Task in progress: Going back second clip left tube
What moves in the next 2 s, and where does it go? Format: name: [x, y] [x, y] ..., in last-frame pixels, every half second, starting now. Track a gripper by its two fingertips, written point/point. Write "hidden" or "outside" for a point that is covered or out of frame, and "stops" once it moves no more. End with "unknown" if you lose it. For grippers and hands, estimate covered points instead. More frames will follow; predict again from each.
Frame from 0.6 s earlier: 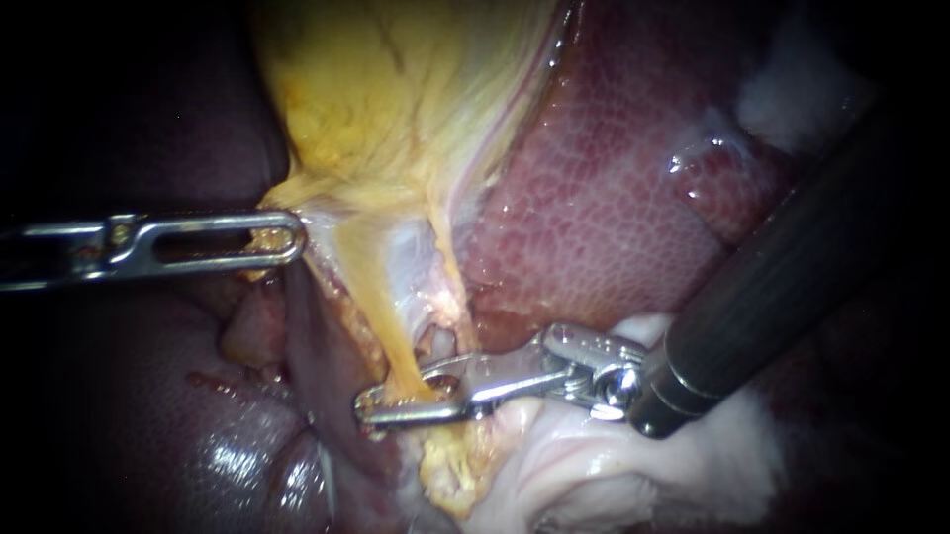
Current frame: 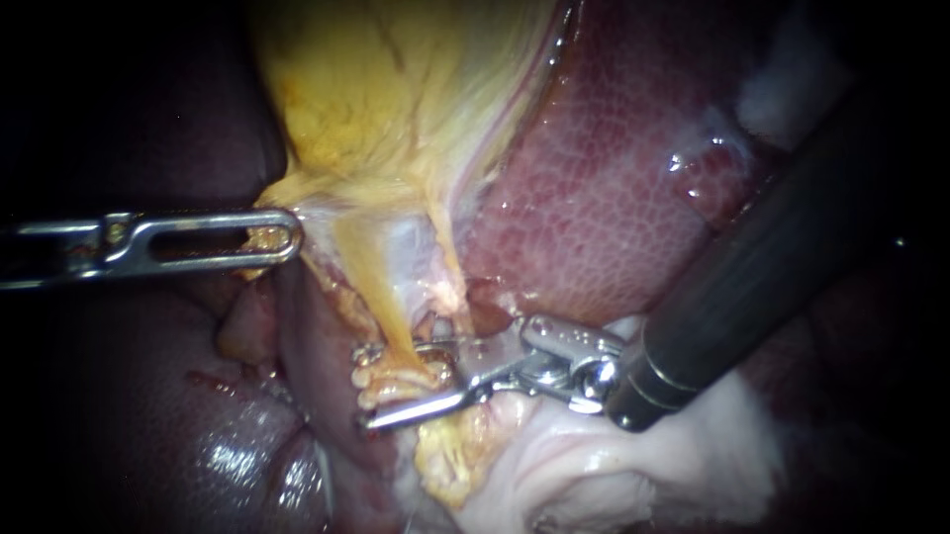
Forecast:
white surgical clip: [396, 378] [399, 372] [403, 381] [415, 389] [430, 393]
yellow gallbladder with duct: [405, 126] [406, 125] [407, 127] [413, 132] [420, 139]
left gripper: [301, 233]/[297, 240] [301, 234]/[297, 240] [301, 236]/[296, 242] [318, 247]/[313, 254] [344, 258]/[338, 267]
right gripper: [356, 355]/[365, 424] [370, 337]/[380, 403] [432, 321]/[444, 392] [540, 278]/[555, 362] [583, 251]/[600, 337]

